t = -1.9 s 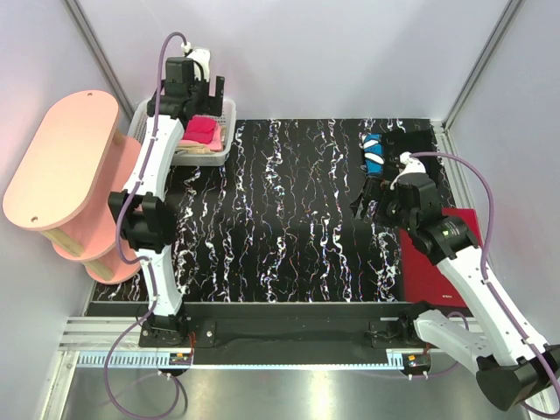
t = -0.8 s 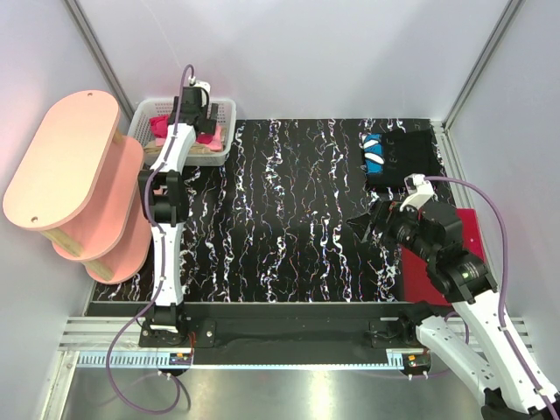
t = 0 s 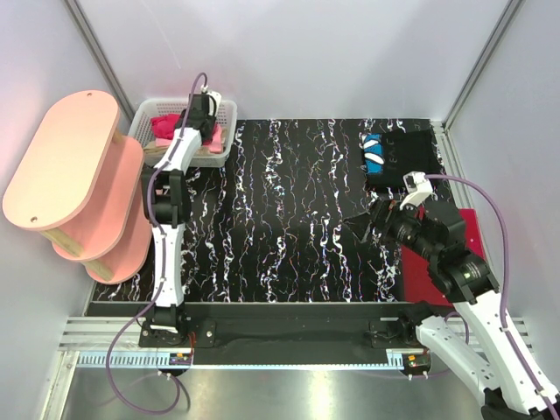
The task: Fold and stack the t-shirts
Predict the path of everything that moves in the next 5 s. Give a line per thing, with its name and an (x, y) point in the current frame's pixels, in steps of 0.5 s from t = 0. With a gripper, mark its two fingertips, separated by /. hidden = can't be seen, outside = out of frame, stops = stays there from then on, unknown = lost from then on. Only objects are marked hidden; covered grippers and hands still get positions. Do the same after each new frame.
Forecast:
red t-shirt: (185, 128) (220, 135) (247, 188) (296, 241) (331, 258) (332, 259) (331, 259) (326, 247) (287, 157) (264, 185) (292, 213)
robot's left gripper: (201, 134)/(201, 135) (216, 76)/(216, 76) (265, 151)/(265, 151) (325, 207)/(327, 212) (290, 225)/(303, 250) (259, 212)/(279, 230) (284, 216)/(302, 231) (301, 229)/(301, 229) (267, 115)/(267, 115) (266, 149)/(266, 149) (285, 159)/(285, 159)
robot's right gripper: (344, 220)/(368, 217) (345, 231)/(368, 226) (348, 233)/(370, 226) (350, 231)/(372, 225) (352, 231)/(375, 226) (341, 235)/(365, 234) stops

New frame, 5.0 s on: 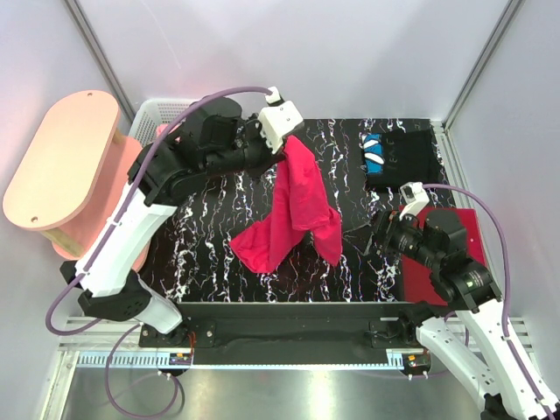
red t-shirt: (292, 213) (291, 223) (291, 226) (290, 228) (284, 248) (286, 278) (283, 232) (295, 232) (305, 239) (297, 236) (295, 236)
robot's left gripper: (284, 157)/(284, 157) (296, 175)/(296, 175) (302, 181)/(302, 181) (303, 181)/(303, 181) (280, 145)/(303, 178) (213, 188)/(239, 211) (219, 211)/(242, 234) (258, 240)/(272, 265) (265, 267)/(274, 282) (249, 234)/(249, 234) (200, 224)/(200, 224)
robot's right gripper: (343, 234)/(364, 231) (336, 234)/(353, 229) (313, 241)/(328, 234) (316, 236)/(316, 236) (295, 232)/(295, 232) (244, 226)/(244, 226) (287, 153)/(287, 153) (284, 166)/(284, 166) (312, 178)/(312, 178) (317, 188)/(317, 188) (355, 199)/(355, 199)

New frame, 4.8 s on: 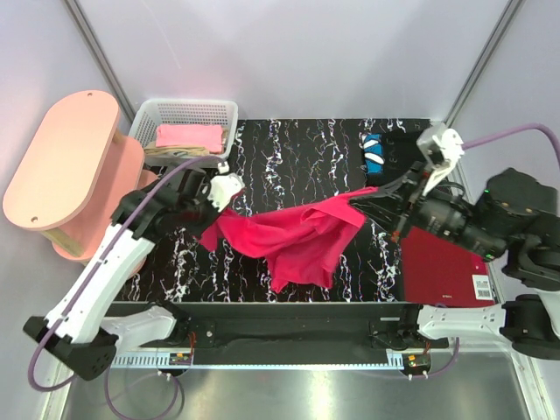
red t-shirt: (292, 233) (299, 242) (305, 252) (303, 254) (304, 242) (304, 242) (304, 242) (304, 242) (304, 242) (304, 241) (303, 234)
robot's left gripper: (209, 225)/(209, 225) (174, 225)/(174, 225) (202, 267)/(202, 267) (208, 244)/(208, 244) (202, 211)/(212, 229) (228, 256)/(229, 278) (240, 260)/(241, 283) (242, 272)/(241, 295) (244, 269)/(244, 285) (238, 268)/(238, 270) (230, 239)/(230, 239)
robot's right gripper: (345, 197)/(345, 197) (367, 214)/(367, 214) (370, 182)/(370, 182) (367, 174)/(367, 174) (346, 169)/(346, 169) (341, 171)/(341, 171) (339, 173)/(339, 173) (338, 174)/(338, 174) (337, 174)/(337, 174) (337, 174)/(337, 174) (338, 166)/(338, 166)

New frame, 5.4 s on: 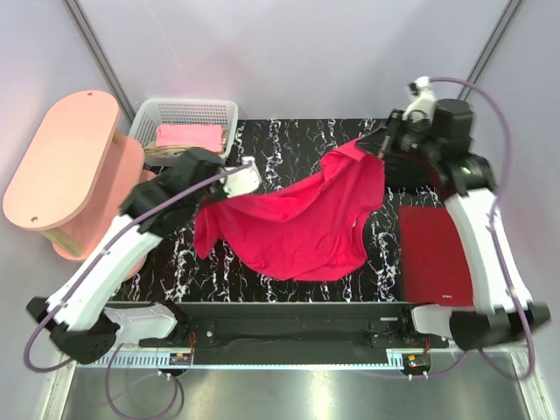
red t-shirt: (299, 220) (293, 202) (319, 258) (296, 251) (295, 242) (295, 247) (295, 248) (295, 246) (295, 246) (293, 244) (292, 242)
robot's left gripper: (203, 183)/(203, 183) (93, 174)/(94, 175) (156, 209)/(157, 209) (187, 206)/(187, 206) (198, 191)/(198, 191) (190, 207)/(195, 218) (190, 180)/(205, 200) (210, 222)/(218, 239) (210, 201)/(219, 216) (206, 199)/(210, 205) (198, 180)/(202, 184)
robot's right gripper: (358, 143)/(358, 143) (429, 173)/(429, 173) (428, 151)/(428, 151) (370, 155)/(370, 155) (359, 157)/(359, 157) (358, 174)/(358, 174) (355, 175)/(355, 175) (353, 164)/(353, 164) stops

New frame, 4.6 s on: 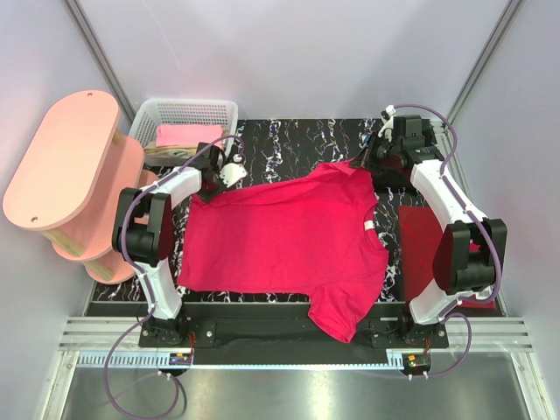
robot's left gripper: (206, 198)/(206, 198) (193, 176)/(202, 188) (195, 194)/(203, 205) (205, 195)/(208, 200) (205, 197)/(209, 202) (203, 197)/(205, 200) (199, 199)/(200, 199) (195, 188)/(195, 188) (162, 154)/(162, 154) (137, 204)/(137, 204) (175, 206)/(175, 206)
robot's right gripper: (352, 165)/(352, 165) (350, 166)/(350, 166) (349, 165)/(349, 165) (348, 164)/(348, 164) (347, 164)/(347, 164) (347, 164)/(347, 164) (347, 164)/(347, 164) (349, 160)/(349, 160) (370, 160)/(370, 160) (393, 207)/(393, 207) (375, 187)/(375, 187)

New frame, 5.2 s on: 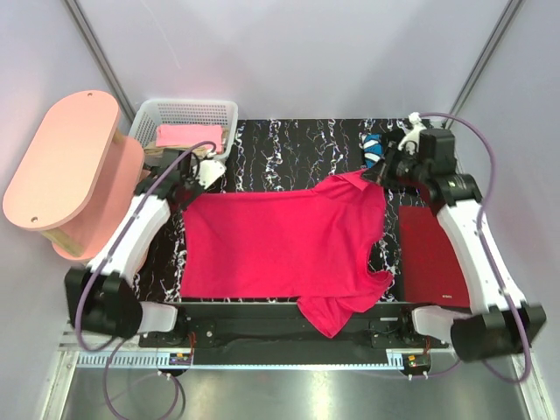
red t-shirt: (291, 245) (290, 231) (296, 254) (302, 277) (295, 277) (287, 261) (286, 248) (286, 257) (288, 264) stops
robot's left gripper: (182, 197)/(182, 197) (185, 178)/(185, 178) (158, 160)/(158, 160) (98, 221)/(98, 221) (170, 200)/(170, 200) (192, 183)/(192, 183) (187, 184)/(187, 184) (182, 204)/(182, 204) (185, 241)/(189, 246) (193, 197)/(204, 209) (218, 209)/(222, 215)
robot's right gripper: (363, 175)/(363, 175) (354, 164)/(354, 164) (372, 154)/(372, 154) (437, 251)/(437, 251) (380, 159)/(380, 159) (356, 167)/(356, 167) (352, 173)/(352, 173) (356, 202)/(356, 202) (355, 241)/(357, 242) (353, 221)/(357, 223) (313, 241)/(314, 241)

